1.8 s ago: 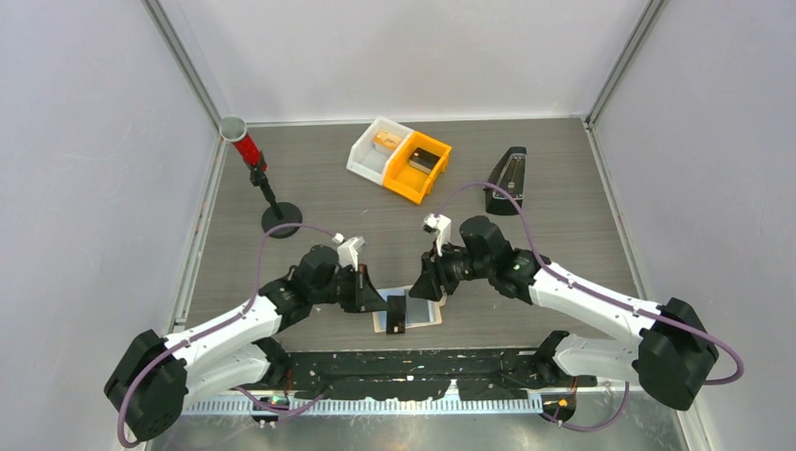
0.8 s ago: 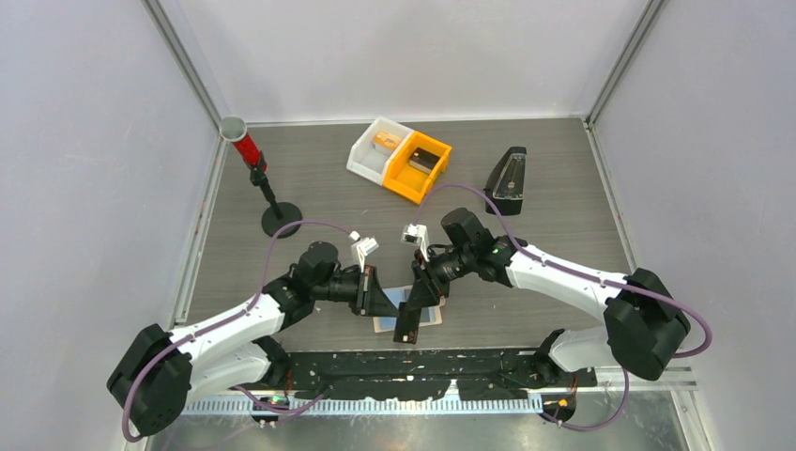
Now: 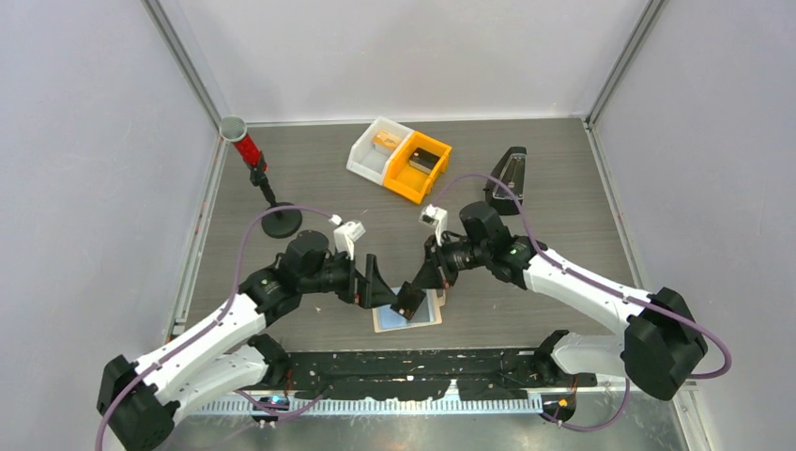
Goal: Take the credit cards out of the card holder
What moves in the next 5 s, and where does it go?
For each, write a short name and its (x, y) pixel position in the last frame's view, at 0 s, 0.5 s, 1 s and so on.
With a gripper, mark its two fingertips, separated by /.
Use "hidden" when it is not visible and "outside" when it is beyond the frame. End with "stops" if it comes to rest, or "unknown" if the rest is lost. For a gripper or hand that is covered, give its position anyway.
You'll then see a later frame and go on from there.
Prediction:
black credit card: (408, 300) (415, 207) (422, 167) (424, 156) stops
robot's left gripper: (374, 288)/(396, 297) (330, 279)/(363, 286) (327, 284)/(361, 291) (325, 280)/(359, 288) (322, 280)/(356, 287) (320, 277)/(354, 285) (320, 277)/(353, 285) (327, 293)/(358, 297) (333, 309)/(360, 309) (350, 314)/(366, 313) (374, 310)/(374, 310)
robot's right gripper: (412, 285)/(413, 284) (426, 198)/(426, 198) (437, 155)/(437, 155) (435, 150)/(435, 150) (433, 145)/(433, 145) (432, 150)/(433, 151) (432, 142)/(438, 147) (420, 139)/(431, 144) (410, 245)/(425, 245) (416, 288)/(430, 287) (414, 294)/(427, 292)

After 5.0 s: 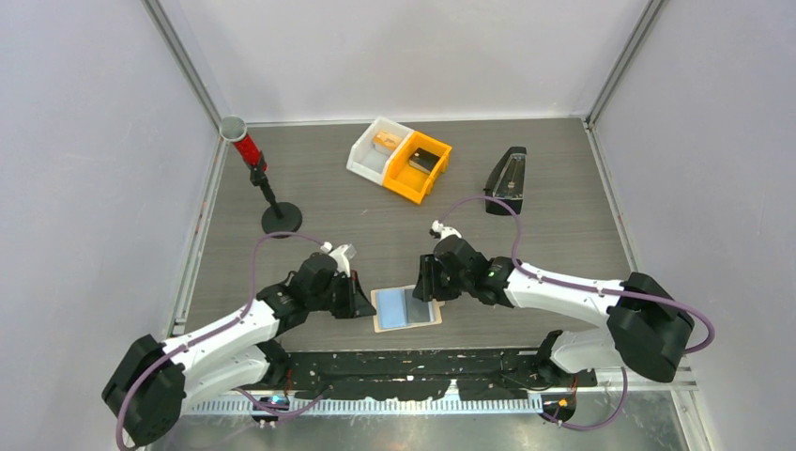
robot's right gripper: (415, 294)/(427, 293) (425, 298)/(436, 296) (433, 300)/(433, 300) (425, 297)/(426, 297) (411, 298)/(414, 297) (434, 299)/(442, 298) (436, 302)/(440, 301) (429, 297)/(436, 296) (428, 299)/(436, 297) (415, 299)/(423, 297) (424, 299)/(435, 297)

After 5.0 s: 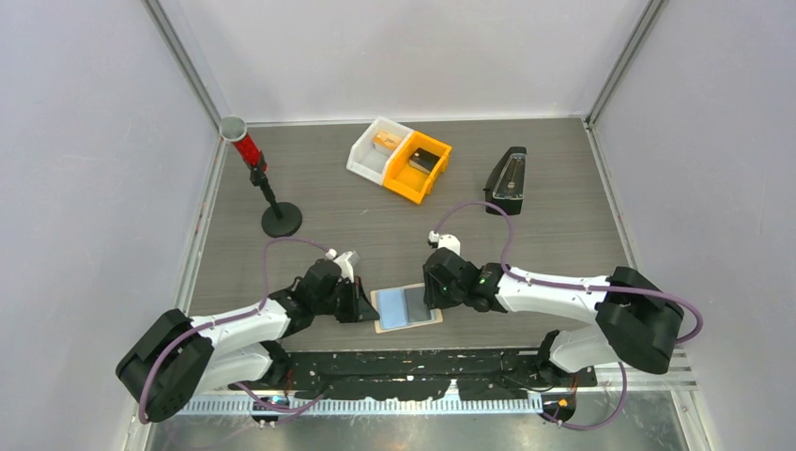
robot's right gripper: (426, 300)/(436, 298) (434, 299)/(434, 299) (429, 294)/(429, 294) (429, 297)/(434, 295) (433, 296)/(433, 296) (430, 293)/(430, 293) (430, 298)/(436, 296) (431, 299)/(436, 297) (430, 298)/(430, 298) (425, 294)/(425, 294) (408, 302)/(414, 299)

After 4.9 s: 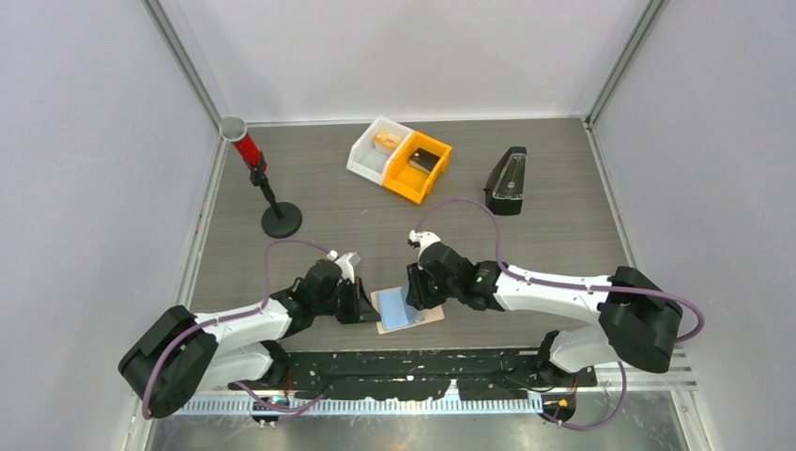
black credit card: (413, 301) (409, 303) (402, 305) (399, 306) (399, 306) (398, 306) (398, 306) (399, 306) (397, 306) (401, 305) (411, 298)
robot's right gripper: (408, 301)/(414, 298) (399, 307)/(409, 303) (394, 312)/(405, 307) (384, 312)/(398, 306) (405, 301)/(415, 297) (411, 302)/(418, 300) (408, 303)/(415, 301) (406, 303)/(413, 301) (407, 302)/(407, 302) (412, 298)/(412, 298) (419, 292)/(420, 292)

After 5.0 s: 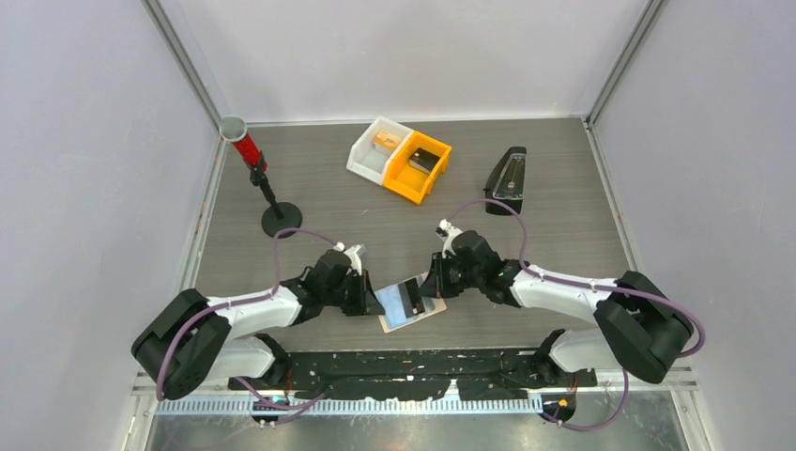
black credit card: (412, 298) (417, 287) (407, 279) (408, 283) (407, 294) (402, 310) (402, 315) (403, 317) stops
robot's left gripper: (382, 309)/(383, 309) (381, 296)/(393, 295) (388, 289)/(400, 287) (400, 290)/(400, 289) (397, 301)/(397, 301) (393, 317)/(394, 317) (393, 321)/(394, 321) stops
robot's right gripper: (420, 291)/(421, 291) (425, 283)/(425, 283) (419, 277)/(419, 277) (418, 279)/(418, 279) (432, 263)/(436, 261) (413, 286)/(417, 282) (405, 299)/(408, 295) (402, 293)/(404, 288) (403, 297)/(404, 294) (405, 299)/(405, 299) (406, 303)/(406, 302)

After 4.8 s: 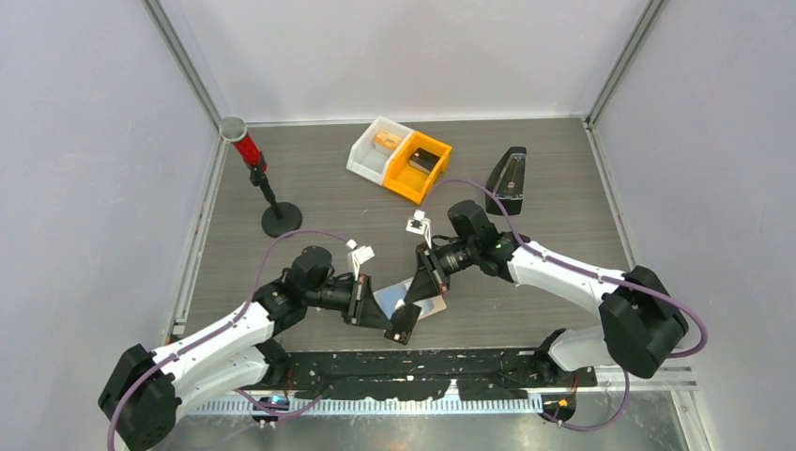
black credit card: (403, 323) (404, 325) (405, 317) (406, 273) (410, 195) (418, 172) (425, 154) stops
robot's left gripper: (391, 324)/(391, 324) (393, 325)/(393, 325) (391, 313)/(396, 315) (369, 295)/(392, 304) (331, 284)/(362, 295) (323, 285)/(355, 297) (324, 286)/(356, 298) (324, 286)/(356, 298) (326, 287)/(357, 299) (325, 287)/(357, 299) (318, 278)/(351, 290)
robot's right gripper: (405, 301)/(405, 300) (409, 304)/(409, 303) (412, 301)/(412, 301) (420, 265)/(421, 265) (423, 185)/(423, 186) (431, 151)/(431, 151) (438, 145)/(438, 145) (436, 149)/(436, 149) (437, 147)/(439, 149) (436, 137)/(441, 140) (411, 152)/(437, 155)

